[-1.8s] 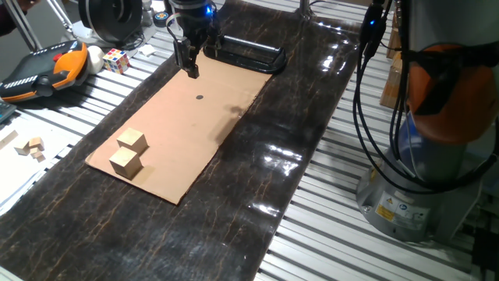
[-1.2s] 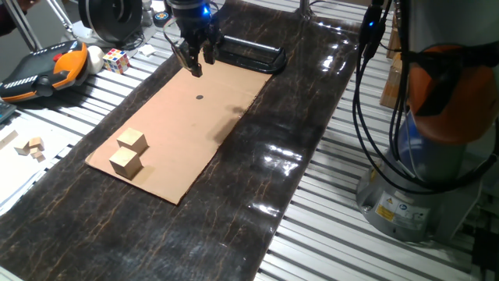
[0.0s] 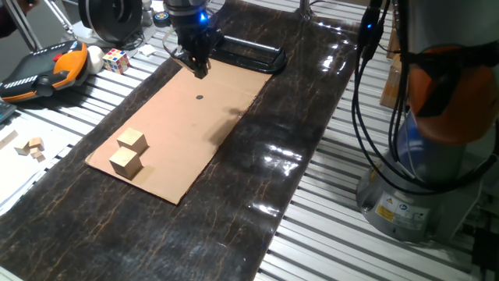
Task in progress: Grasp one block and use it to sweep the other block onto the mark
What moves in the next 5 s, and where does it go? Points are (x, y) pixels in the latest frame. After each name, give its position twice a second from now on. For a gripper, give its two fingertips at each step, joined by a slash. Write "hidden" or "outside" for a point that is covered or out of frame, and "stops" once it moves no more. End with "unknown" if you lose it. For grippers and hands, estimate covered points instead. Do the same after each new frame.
gripper: (201, 75)/(201, 75) (197, 82)/(197, 82) (194, 89)/(194, 89) (188, 98)/(188, 98) (186, 102)/(186, 102) (186, 104)/(186, 104) (186, 104)/(186, 104) (186, 104)/(186, 104) (185, 104)/(185, 104) (167, 111)/(168, 111) (153, 126)/(153, 126)

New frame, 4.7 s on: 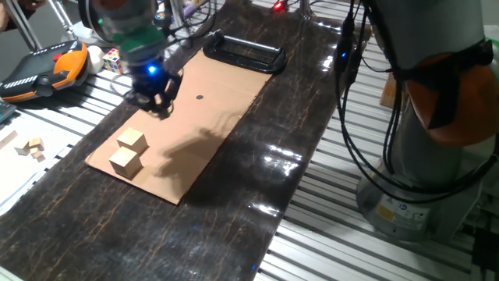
gripper: (161, 116)/(161, 116) (150, 129)/(150, 129) (145, 134)/(146, 134) (144, 138)/(144, 138) (144, 139)/(144, 139) (144, 139)/(144, 139) (144, 139)/(144, 139) (135, 143)/(135, 143) (127, 149)/(127, 149) (123, 150)/(123, 150) (122, 149)/(123, 149)

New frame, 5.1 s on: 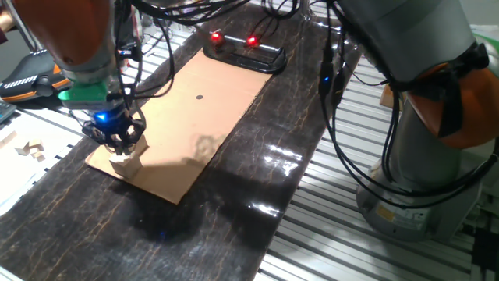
gripper: (121, 149)/(125, 149) (125, 148)/(125, 148) (124, 148)/(124, 148) (123, 149)/(123, 149) (121, 149)/(121, 149) (119, 150)/(119, 150) (118, 150)/(118, 150) (119, 150)/(119, 150) (118, 150)/(118, 150) (111, 149)/(123, 153) (101, 145)/(126, 154)

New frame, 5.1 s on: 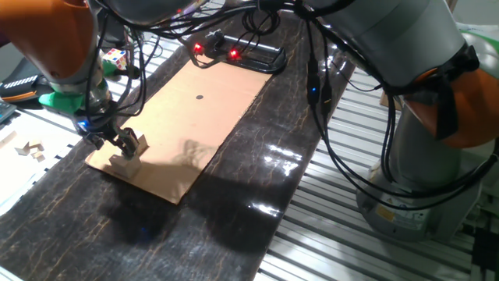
gripper: (100, 144)/(127, 154) (103, 146)/(133, 157) (105, 149)/(134, 161) (108, 151)/(135, 164) (108, 152)/(135, 165) (110, 154)/(135, 165) (115, 157)/(133, 164) (115, 156)/(132, 164) (111, 154)/(128, 162) stops

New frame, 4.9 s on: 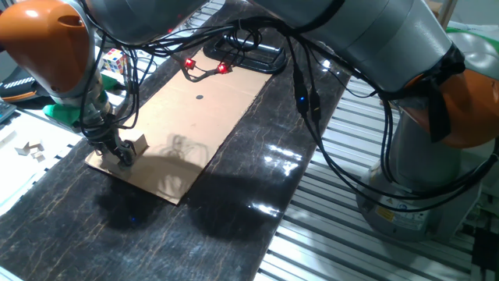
wooden cube: (116, 161) (116, 161) (115, 161) (116, 160) (116, 159) (117, 159) (119, 158) (121, 156) (121, 155) stops
gripper: (109, 155)/(126, 163) (109, 154)/(125, 162) (108, 154)/(124, 162) (109, 154)/(125, 161) (109, 153)/(125, 161) (110, 153)/(126, 160) (112, 152)/(128, 159) (113, 151)/(129, 159) (114, 150)/(130, 157) stops

